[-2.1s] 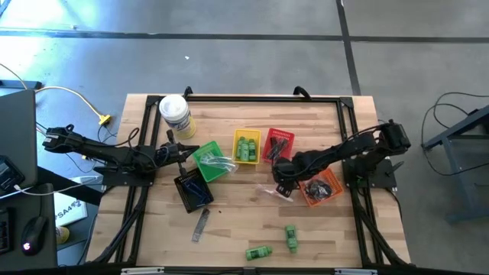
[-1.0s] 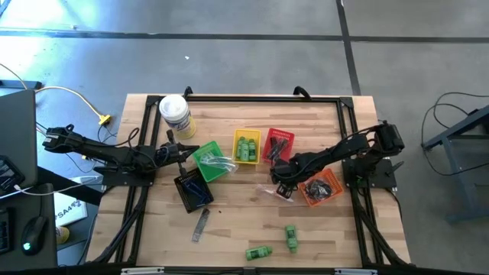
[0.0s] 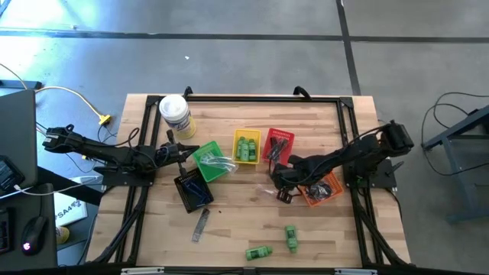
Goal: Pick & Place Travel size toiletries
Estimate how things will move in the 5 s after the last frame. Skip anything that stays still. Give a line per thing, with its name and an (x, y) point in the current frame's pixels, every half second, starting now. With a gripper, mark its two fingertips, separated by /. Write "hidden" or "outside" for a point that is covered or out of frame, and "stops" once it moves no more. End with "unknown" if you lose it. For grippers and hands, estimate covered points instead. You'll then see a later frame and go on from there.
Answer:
black comb in clear wrapper: (279, 191) (270, 193) (267, 191) (276, 181) (286, 174) (289, 172) (293, 171) (296, 170) stops
robot's right gripper: (280, 183)/(280, 183) (273, 189)/(273, 189) (265, 196)/(265, 196) (279, 184)/(279, 184) (290, 177)/(290, 177) (291, 177)/(291, 177) (298, 171)/(298, 171) stops

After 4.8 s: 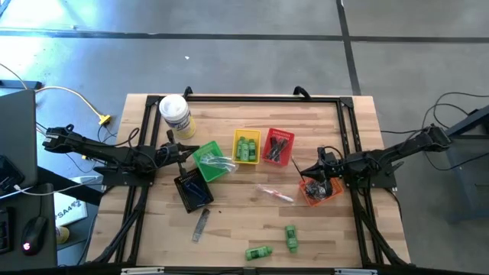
black comb in clear wrapper: (299, 170) (298, 170) (294, 164) (287, 156) (283, 147) (282, 142) (279, 146) (277, 149) stops
robot's right gripper: (301, 174)/(301, 173) (300, 174)/(300, 174) (296, 169)/(296, 169) (288, 159)/(288, 159) (285, 151)/(285, 151) (287, 145)/(287, 145) (282, 142)/(282, 142) (286, 141)/(286, 141) (281, 145)/(281, 145) stops

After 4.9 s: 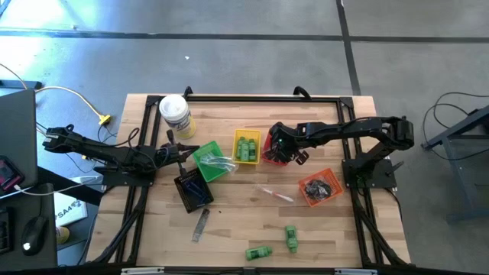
robot's right gripper: (280, 147)/(280, 147) (280, 149)/(280, 149) (280, 150)/(279, 148) (278, 147)/(275, 142) (287, 155)/(287, 154) (312, 158)/(312, 158) (316, 166)/(316, 166) (313, 168)/(313, 168) (309, 168)/(309, 168) stops

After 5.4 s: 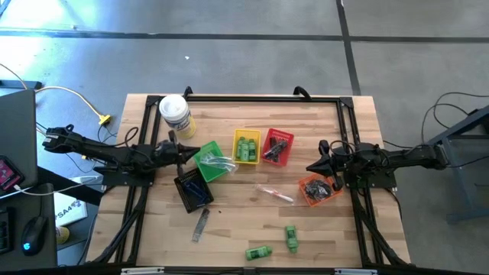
robot's left gripper: (201, 148)/(201, 148) (205, 158)/(205, 158) (231, 179)/(231, 182) (256, 223)/(250, 231) (264, 239)/(261, 250) (265, 248)/(264, 260) (261, 244)/(260, 255) (256, 230)/(254, 241) (261, 229)/(258, 240) (255, 226)/(253, 237) (251, 229)/(249, 240)

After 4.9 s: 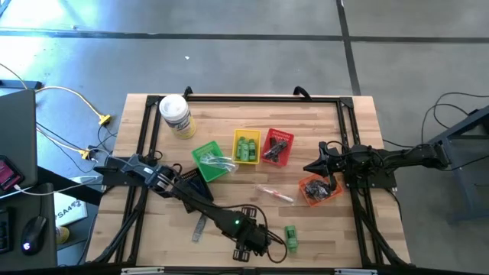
small green bottle: hidden hidden hidden (255, 221) (238, 195) (211, 165) (196, 151) (192, 146) stops
robot's left gripper: (251, 229)/(249, 240) (250, 227)/(248, 238) (250, 231)/(247, 237) (252, 221)/(247, 228) (239, 195)/(234, 202) (212, 159)/(209, 166) (195, 147)/(194, 154) stops

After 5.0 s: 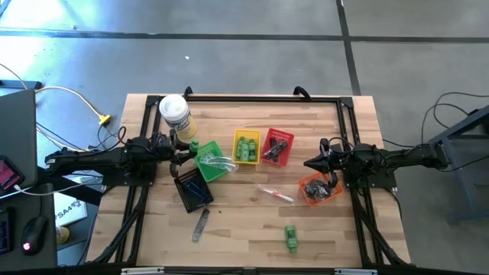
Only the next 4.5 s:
small green bottle: (194, 147) (194, 147) (194, 146) (195, 144) (195, 141) (199, 140) (206, 135) (219, 137) (231, 138) (244, 141)
robot's left gripper: (197, 148)/(198, 153) (197, 148)/(198, 153) (197, 146)/(198, 151) (197, 146)/(198, 151) (197, 143)/(198, 148) (202, 141)/(203, 146) (209, 134)/(210, 140) (218, 128)/(220, 133) (232, 131)/(236, 135) (244, 140)/(247, 144)

